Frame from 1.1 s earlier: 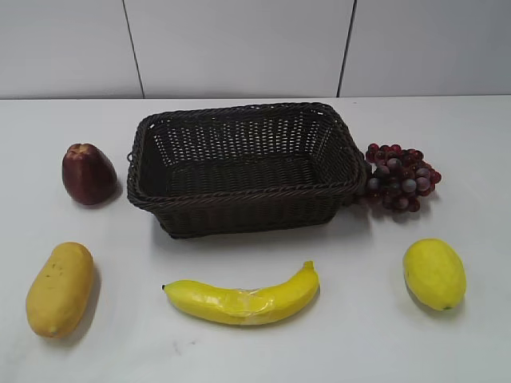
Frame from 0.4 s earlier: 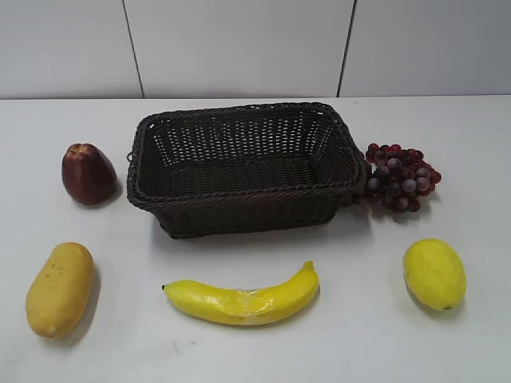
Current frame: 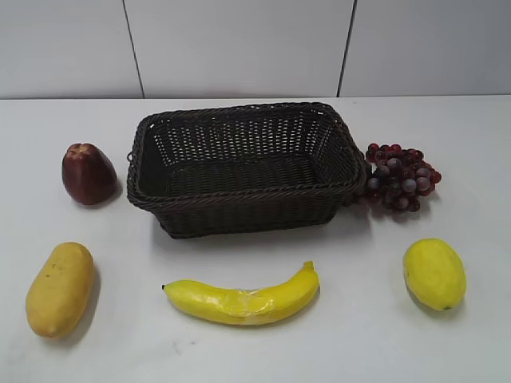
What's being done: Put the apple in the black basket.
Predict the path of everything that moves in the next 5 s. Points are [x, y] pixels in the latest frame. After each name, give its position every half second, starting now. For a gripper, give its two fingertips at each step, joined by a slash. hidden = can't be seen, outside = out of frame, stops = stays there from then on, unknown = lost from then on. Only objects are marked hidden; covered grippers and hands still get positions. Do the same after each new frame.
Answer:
dark red apple: [89, 174] [89, 174] [89, 174] [89, 174] [88, 175] [85, 162] [103, 103] [213, 105] [232, 167] [235, 176] [235, 176]
robot's left gripper: outside outside [40, 115]/[88, 122] [66, 148]/[110, 157] [74, 158]/[105, 165] [70, 154]/[101, 161] [75, 30]/[111, 39] [207, 79]/[239, 89] [226, 159]/[255, 170] [220, 122]/[261, 138] [71, 28]/[122, 37]

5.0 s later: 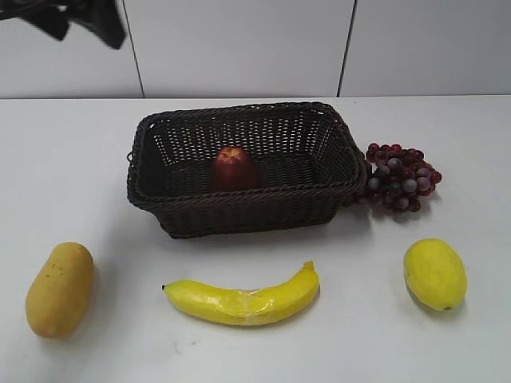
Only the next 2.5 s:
robot's left gripper: [71, 28]/[122, 37] outside outside stops

